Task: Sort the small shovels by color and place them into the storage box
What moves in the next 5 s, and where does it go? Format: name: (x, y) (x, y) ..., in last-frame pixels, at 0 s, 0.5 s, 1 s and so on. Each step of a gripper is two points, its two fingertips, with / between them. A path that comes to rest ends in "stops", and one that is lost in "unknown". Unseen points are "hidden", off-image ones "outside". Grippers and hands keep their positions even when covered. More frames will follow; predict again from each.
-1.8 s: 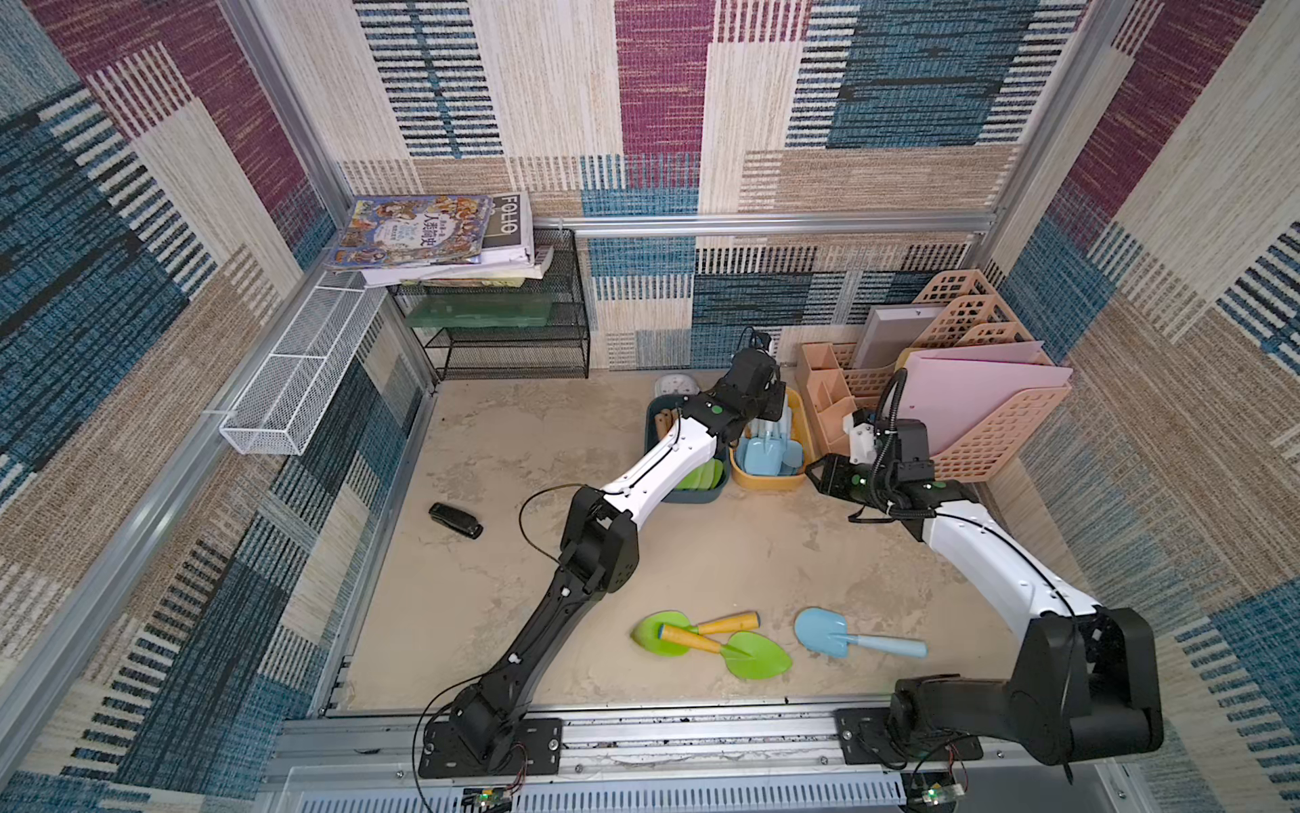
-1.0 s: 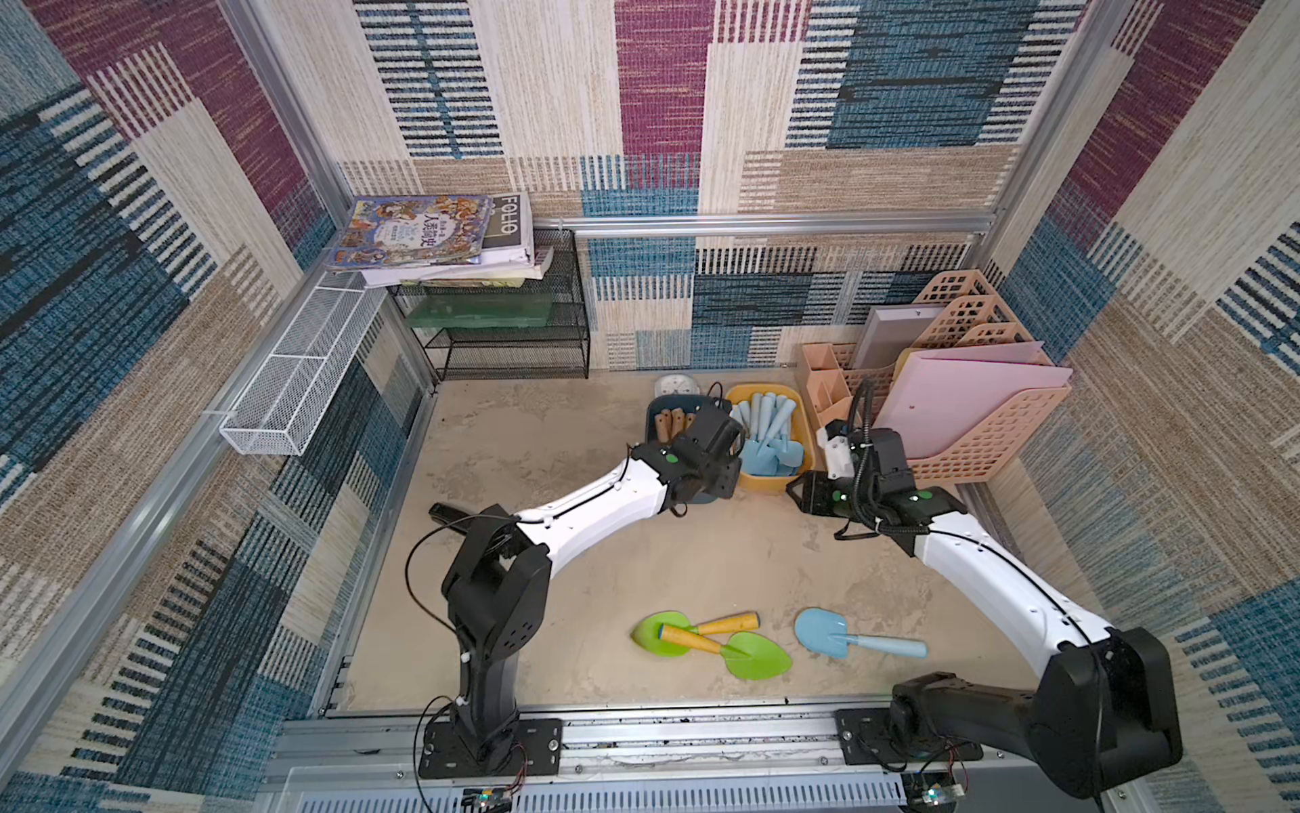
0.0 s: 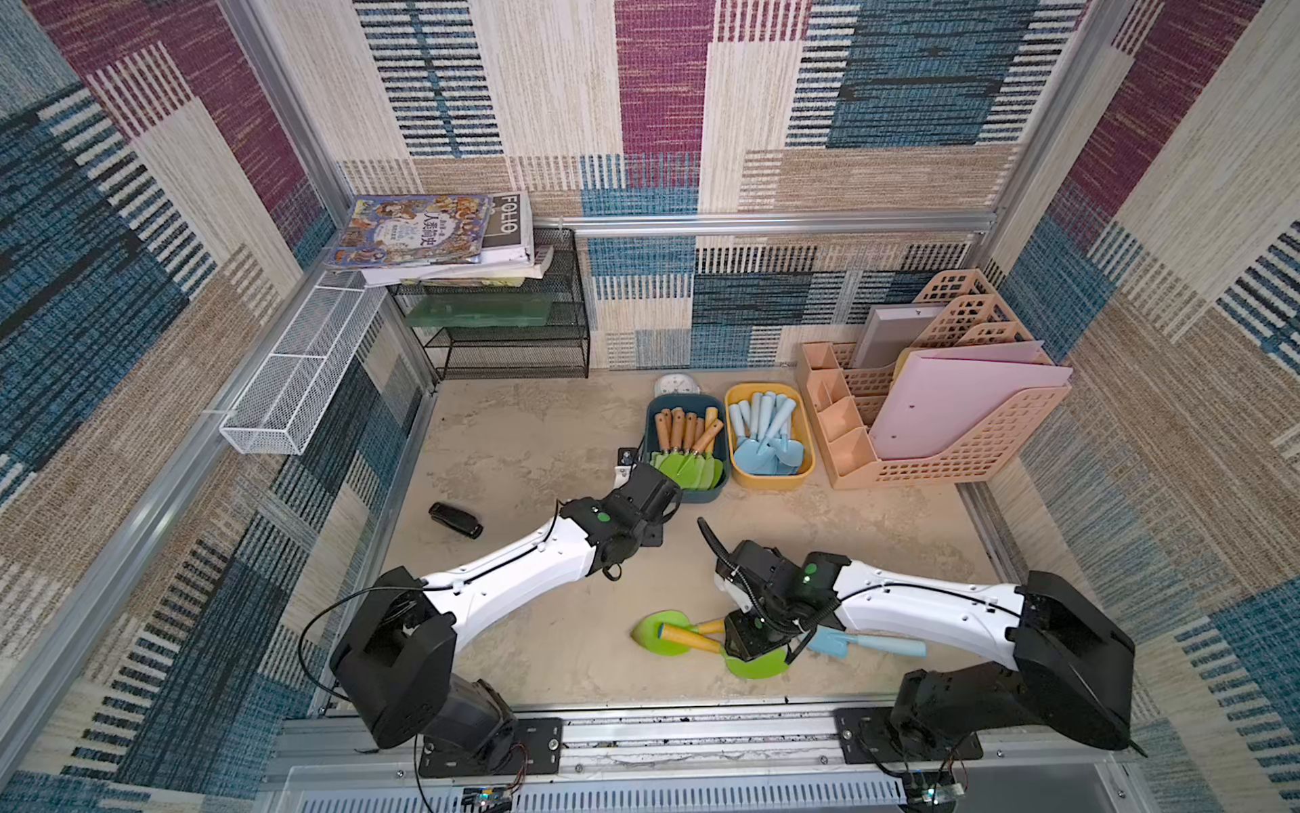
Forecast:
green shovel with yellow handle: (729, 650) (731, 649) (730, 626) (718, 504) (693, 438) (680, 436) stops
green shovel with yellow handle: (693, 630) (693, 630) (700, 589) (703, 576) stops
right gripper: (727, 634)/(737, 654) (706, 634)/(716, 651) (710, 604)/(721, 613) (707, 485)/(719, 490) (686, 423)/(698, 425) (694, 421)/(708, 427) (731, 451)/(745, 465) (812, 552)/(830, 572) (864, 621)/(881, 648) (869, 636)/(878, 663) (863, 618)/(871, 634)

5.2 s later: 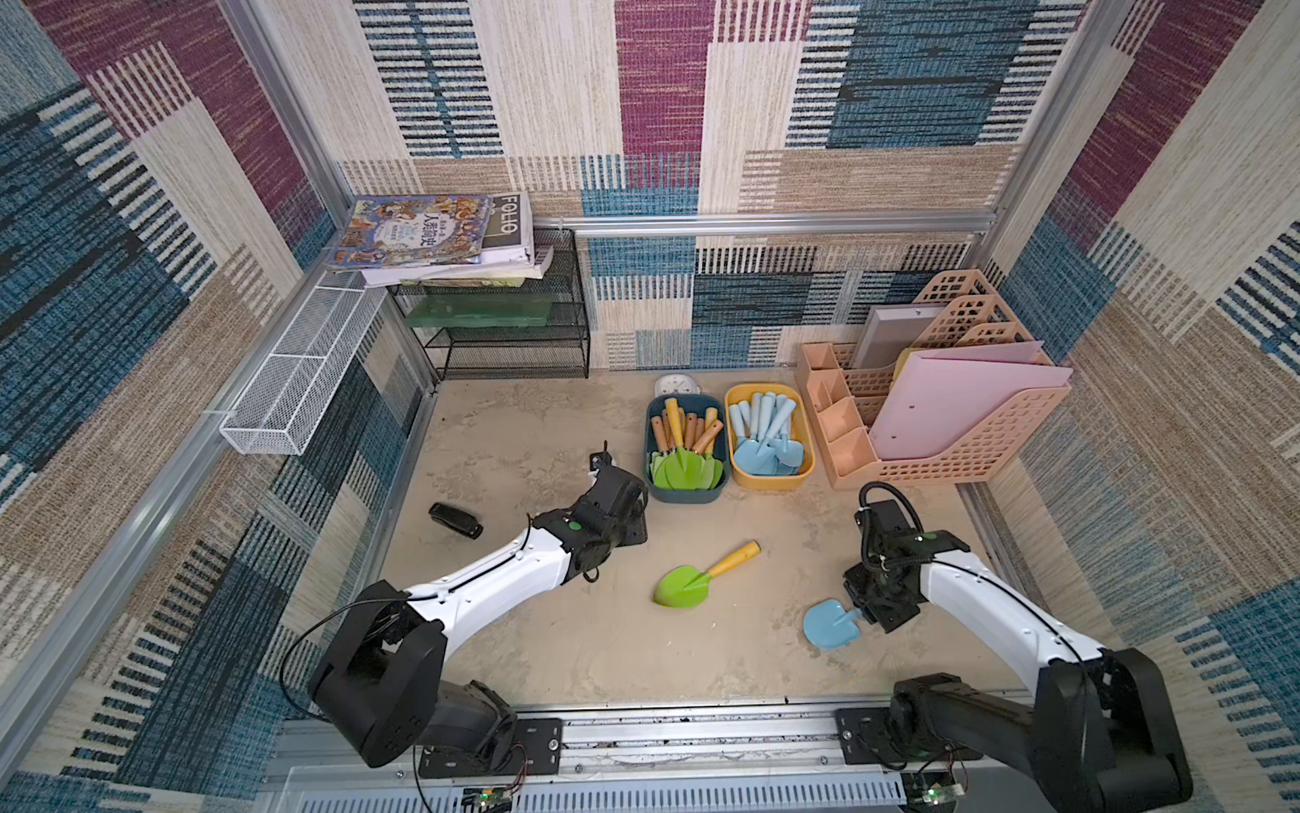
green shovel with yellow handle: (703, 575) (703, 575) (703, 575) (703, 575) (703, 575) (706, 577) (708, 579) (710, 575) (699, 524) (689, 473) (685, 450)
light blue shovel: (855, 616) (810, 472) (769, 411) (760, 431) stops
left gripper: (626, 543)/(646, 541) (621, 536)/(641, 533) (620, 534)/(640, 530) (624, 534)/(645, 533) (646, 547)/(667, 547) (676, 554)/(693, 556) (703, 559)/(718, 564) (725, 556)/(738, 564) (710, 506)/(726, 512) (696, 456)/(714, 459) (655, 453)/(675, 454)
right gripper: (857, 602)/(867, 616) (809, 456)/(821, 467) (764, 397)/(777, 401) (756, 415)/(772, 420) (759, 416)/(781, 423) (780, 430)/(800, 442) (800, 447)/(816, 462) (816, 461)/(830, 480) (813, 462)/(827, 481) (810, 463)/(824, 481) (833, 472)/(848, 489)

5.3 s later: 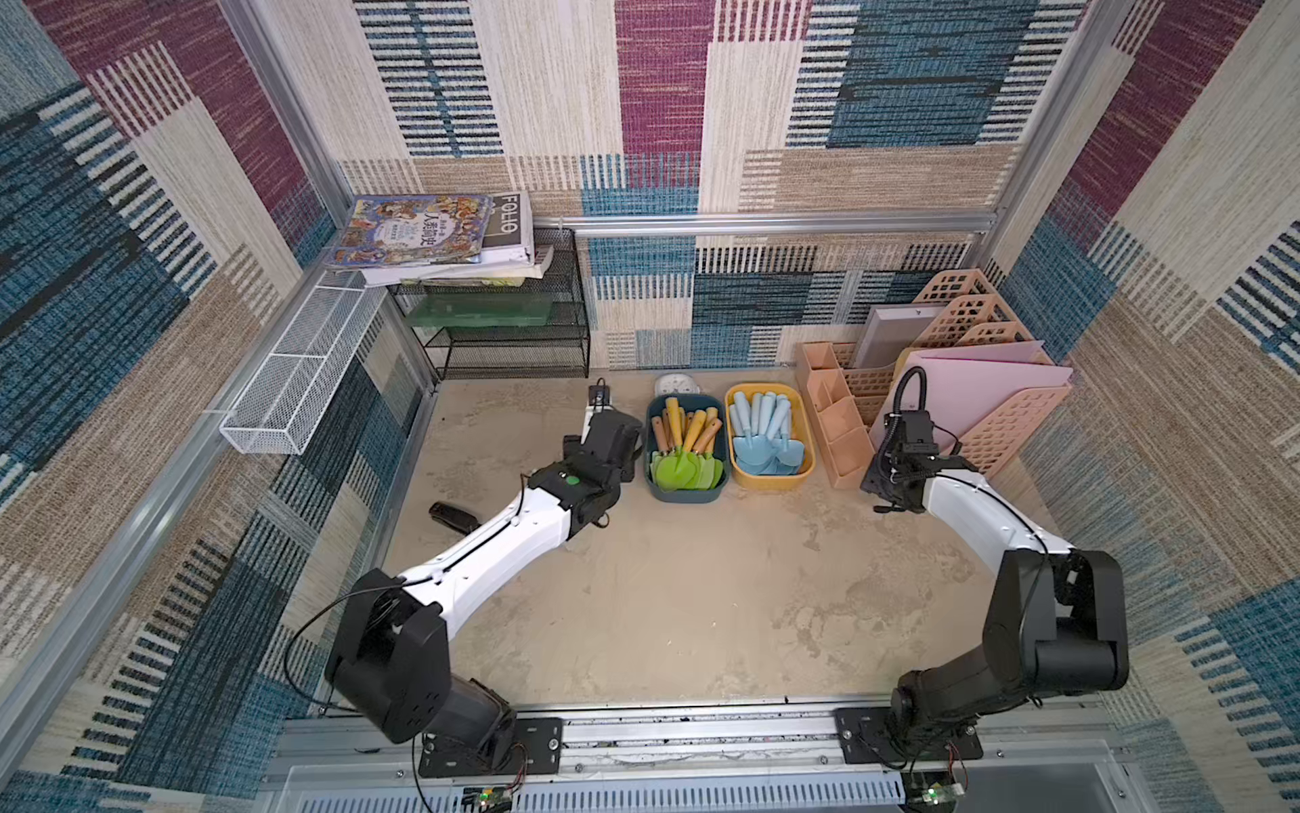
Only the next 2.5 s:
left gripper: (613, 478)/(634, 478) (569, 499)/(590, 498) (525, 520)/(547, 518) (518, 516)/(540, 512) (521, 506)/(543, 498) (522, 500)/(544, 490)

